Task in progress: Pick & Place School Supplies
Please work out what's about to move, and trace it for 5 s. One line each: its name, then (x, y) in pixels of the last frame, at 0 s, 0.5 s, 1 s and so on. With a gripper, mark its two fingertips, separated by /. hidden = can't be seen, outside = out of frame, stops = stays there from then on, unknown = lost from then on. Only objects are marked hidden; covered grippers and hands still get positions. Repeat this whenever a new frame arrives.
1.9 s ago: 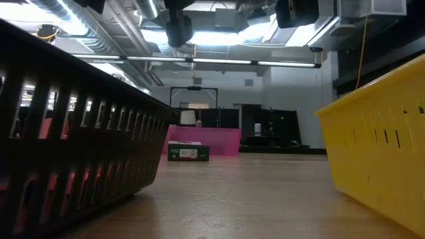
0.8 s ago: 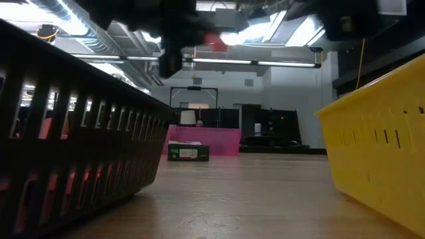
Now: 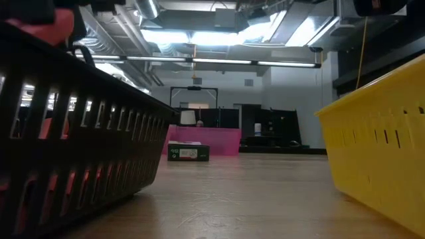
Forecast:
robot's left gripper: (53, 52)/(48, 42) (95, 115)/(89, 97) (169, 100)/(180, 78) (187, 121)/(208, 106) (163, 131)/(182, 124) (170, 138)/(182, 133) (168, 142)/(179, 137) (173, 146)/(183, 142) (174, 149)/(184, 145) (164, 146)/(176, 142) (165, 149)/(178, 144)
robot's right gripper: outside outside outside/(317, 4) outside/(321, 9) outside/(314, 17) outside/(319, 14) outside/(321, 13) outside/(324, 11) outside/(329, 8) outside/(329, 9) outside/(332, 7)

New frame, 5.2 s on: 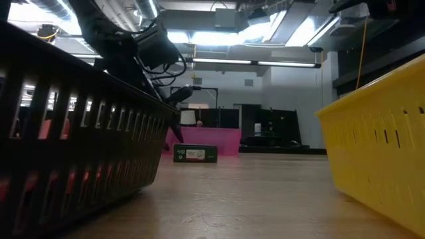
green cardboard box: (195, 153) (195, 153) (198, 154) (210, 154) (226, 143) (238, 110) (219, 123) (200, 135) (191, 141) stops
robot's left gripper: (169, 150)/(182, 143) (171, 150)/(183, 143) (174, 151)/(185, 143) (190, 152)/(195, 148) (211, 127)/(211, 127) (223, 94)/(223, 94) (215, 91)/(215, 91) (200, 93)/(200, 92) (209, 84)/(215, 71) (217, 50)/(220, 35) (193, 19)/(195, 1)
robot's right gripper: outside/(332, 7) outside/(335, 10) outside/(334, 12) outside/(334, 12) outside/(335, 14) outside/(338, 19) outside/(341, 21) outside/(342, 18) outside/(343, 9) outside outside

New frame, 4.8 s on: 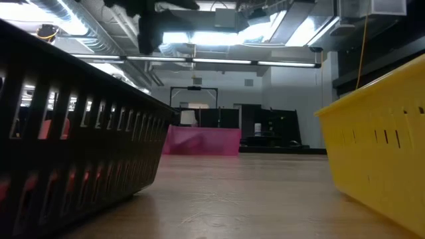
yellow-green plastic item: hidden hidden hidden hidden hidden hidden (402, 36) (394, 93) (388, 126) stops
robot's left gripper: (197, 30)/(199, 14) (192, 12)/outside (192, 3)/outside outside outside outside outside outside outside (94, 35)/(90, 15) outside
robot's right gripper: outside outside outside outside outside outside outside (422, 58)/outside (376, 12)/outside outside outside

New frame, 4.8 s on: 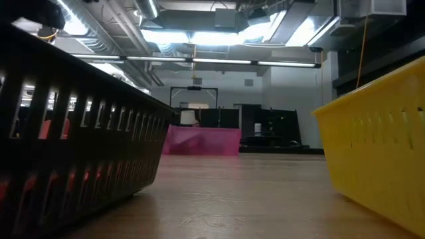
robot's left gripper: outside outside outside outside outside outside outside outside outside outside (130, 102)/(132, 98)

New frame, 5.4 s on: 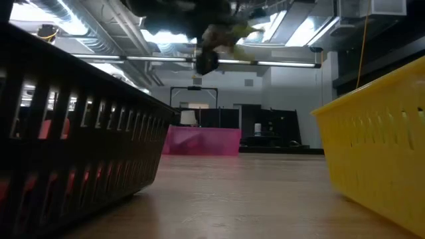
yellow-green plastic item: (231, 40) (319, 11) (388, 20) (407, 43) (420, 55) (418, 43) (416, 42) (414, 43) (411, 47) (399, 58) (365, 84)
robot's left gripper: (241, 40)/(242, 34) outside outside outside outside outside outside outside (133, 51)/(128, 43) (110, 72)/(103, 64) (113, 60)/(109, 55)

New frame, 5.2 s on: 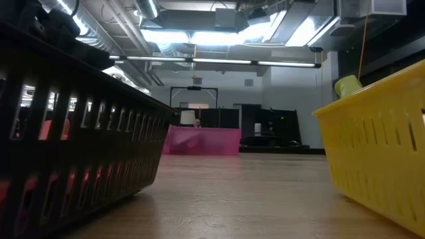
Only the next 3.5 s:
robot's right gripper: outside outside outside outside/(350, 15) (347, 49)/(338, 59) (366, 49)/(350, 59) (361, 49)/(348, 63) (361, 49)/(348, 63)

